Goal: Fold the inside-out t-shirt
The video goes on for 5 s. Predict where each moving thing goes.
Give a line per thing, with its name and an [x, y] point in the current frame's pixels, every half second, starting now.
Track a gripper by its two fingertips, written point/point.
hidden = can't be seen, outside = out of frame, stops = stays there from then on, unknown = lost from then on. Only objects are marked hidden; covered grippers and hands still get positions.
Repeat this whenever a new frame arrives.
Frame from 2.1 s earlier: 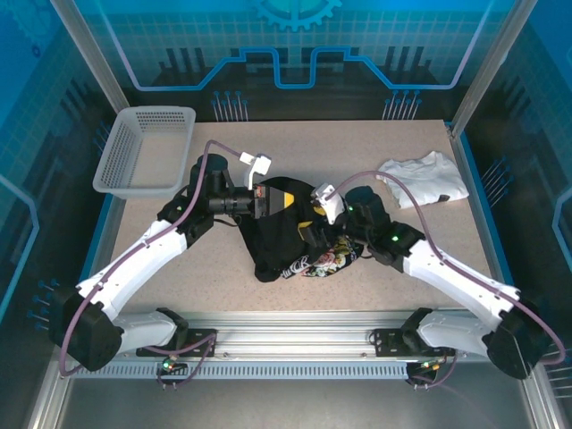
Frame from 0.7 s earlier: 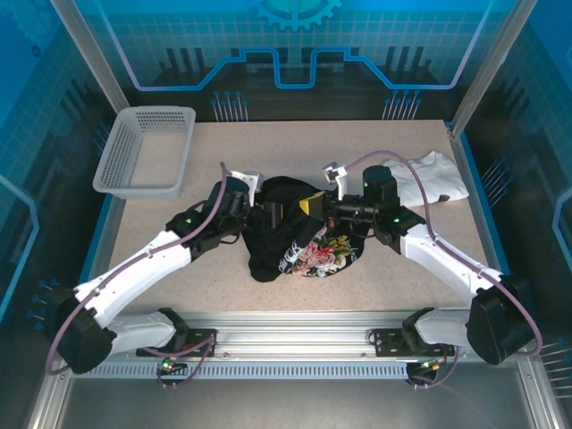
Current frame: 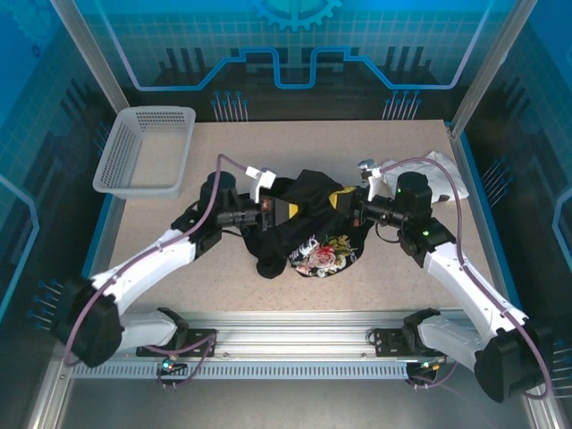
black floral t-shirt: [306, 223] [298, 237] [298, 240] [298, 240] [298, 240] [298, 240] [302, 240] [305, 240] [306, 240] [302, 241] [300, 241]
robot's left gripper: [296, 208]/[296, 208] [295, 215]/[295, 215] [293, 217]/[293, 217] [293, 218]/[293, 218] [292, 216]/[292, 216] [279, 203]/[279, 203] [258, 198]/[276, 206] [279, 211]/[294, 222] [297, 220]/[306, 230] [305, 219]/[305, 219] [291, 196]/[291, 196]
robot's right gripper: [331, 194]/[331, 194] [323, 215]/[331, 206] [316, 230]/[322, 220] [309, 224]/[310, 223] [308, 223]/[308, 223] [309, 213]/[309, 213] [305, 200]/[305, 200] [309, 193]/[309, 193] [308, 189]/[308, 189] [310, 189]/[311, 188] [312, 215]/[321, 205]

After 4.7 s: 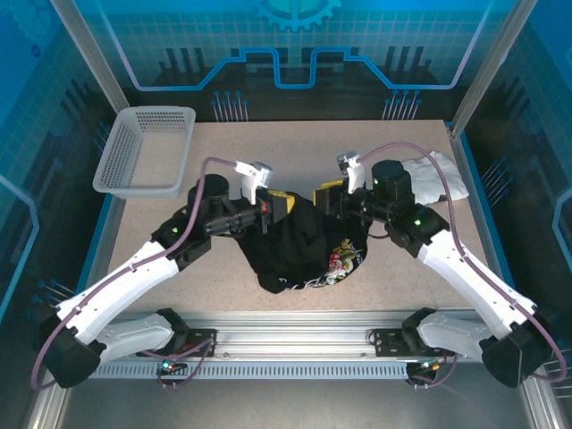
robot's left gripper: [294, 200]/[294, 200] [291, 196]/[292, 196] [288, 194]/[288, 194] [283, 192]/[283, 192] [282, 193]/[282, 193] [261, 182]/[261, 182] [261, 191]/[264, 191] [259, 206]/[268, 209] [282, 209]/[288, 214] [291, 206]/[294, 208] [290, 200]/[290, 200]
robot's right gripper: [314, 192]/[323, 187] [300, 226]/[307, 216] [305, 222]/[308, 219] [313, 215]/[313, 215] [298, 218]/[302, 213] [308, 207]/[308, 207] [301, 207]/[301, 207] [300, 203]/[300, 203] [300, 202]/[300, 202] [301, 203]/[301, 203] [305, 205]/[313, 199]

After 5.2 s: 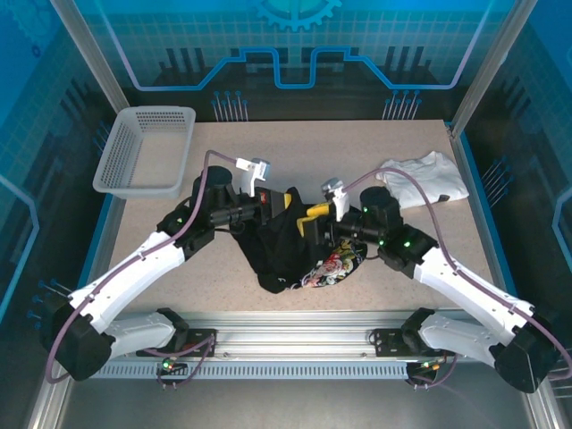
robot's left gripper: [290, 198]/[290, 198] [286, 203]/[286, 203] [289, 201]/[289, 201] [289, 200]/[289, 200] [273, 188]/[274, 188] [265, 200]/[276, 200] [264, 215]/[279, 214] [285, 206]/[285, 206] [285, 196]/[285, 196] stops
robot's right gripper: [300, 221]/[309, 212] [317, 211]/[318, 210] [313, 228]/[322, 217] [289, 238]/[295, 230] [299, 225]/[299, 225] [299, 219]/[299, 219] [302, 221]/[302, 221] [307, 233]/[309, 230] [314, 231]/[322, 217] [303, 217]/[310, 204] [304, 202]/[304, 202]

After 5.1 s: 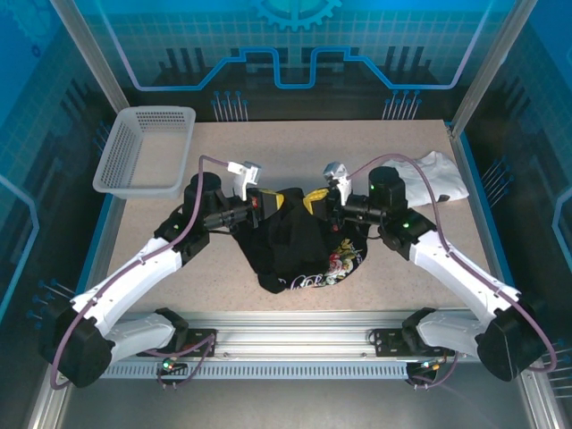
robot's left gripper: [282, 197]/[282, 197] [268, 205]/[275, 207] [272, 217]/[280, 219] [280, 217]/[280, 217] [249, 200]/[249, 200] [252, 201]/[252, 201] [262, 207]/[263, 207] [274, 210]/[281, 210] [275, 213]/[285, 213] [299, 265]/[300, 266] [284, 257]/[293, 260]
robot's right gripper: [306, 200]/[306, 200] [309, 188]/[309, 188] [310, 188]/[310, 188] [315, 191]/[315, 191] [328, 201]/[328, 201] [321, 212]/[321, 212] [326, 187]/[326, 187] [342, 203]/[342, 203] [347, 204]/[347, 204] [347, 200]/[347, 200] [354, 230]/[354, 230]

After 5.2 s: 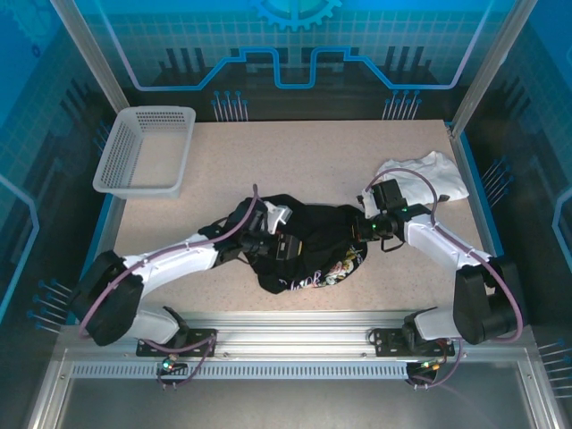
black floral t-shirt: [298, 242] [298, 242] [298, 242] [298, 241] [295, 237] [290, 235] [279, 227] [264, 214] [264, 222] [272, 229] [271, 229]
robot's left gripper: [291, 246]/[300, 248] [296, 247]/[308, 247] [303, 250]/[315, 249] [309, 244]/[314, 243] [282, 200]/[283, 200] [218, 188]/[219, 188] [210, 185]/[210, 185] [191, 132]/[191, 132] [169, 156]/[169, 156] [185, 179]/[185, 178] [186, 179]/[187, 179]
robot's right gripper: [357, 232]/[357, 232] [358, 230]/[358, 230] [357, 230]/[357, 230] [356, 229]/[356, 229] [327, 202]/[329, 201] [333, 205]/[346, 202] [337, 203]/[337, 203] [404, 130]/[404, 130] [344, 252]/[360, 251] [314, 216]/[328, 213] [328, 197]/[328, 197]

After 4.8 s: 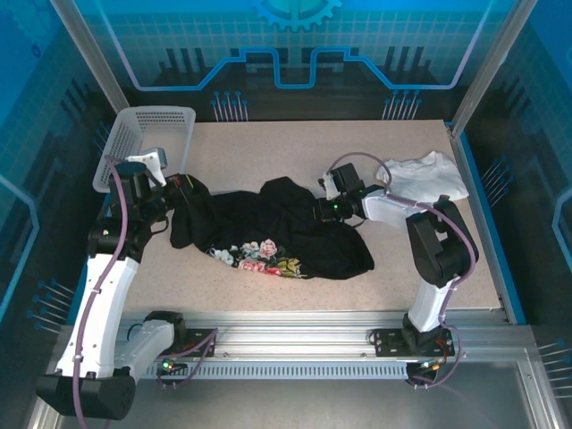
black floral t-shirt: [272, 229] [270, 228] [268, 228] [266, 228] [266, 227] [266, 227] [266, 227] [266, 227] [268, 221] [273, 197] [273, 197]
robot's left gripper: [186, 179]/[186, 179] [186, 175]/[186, 175] [121, 127]/[121, 126] [158, 186]/[159, 186] [165, 182]/[165, 181] [168, 183]/[168, 183] [168, 183]/[168, 182] [169, 183]/[169, 182] [169, 181]/[169, 181] [112, 122]/[113, 122] [93, 58]/[94, 58]
robot's right gripper: [317, 213]/[318, 213] [350, 175]/[350, 175] [378, 152]/[378, 152] [346, 251]/[360, 252] [336, 234]/[346, 234] [331, 239]/[341, 238] [327, 239]/[334, 237] [330, 247]/[337, 246] [338, 227]/[338, 227] [424, 139]/[424, 139] [455, 108]/[455, 108]

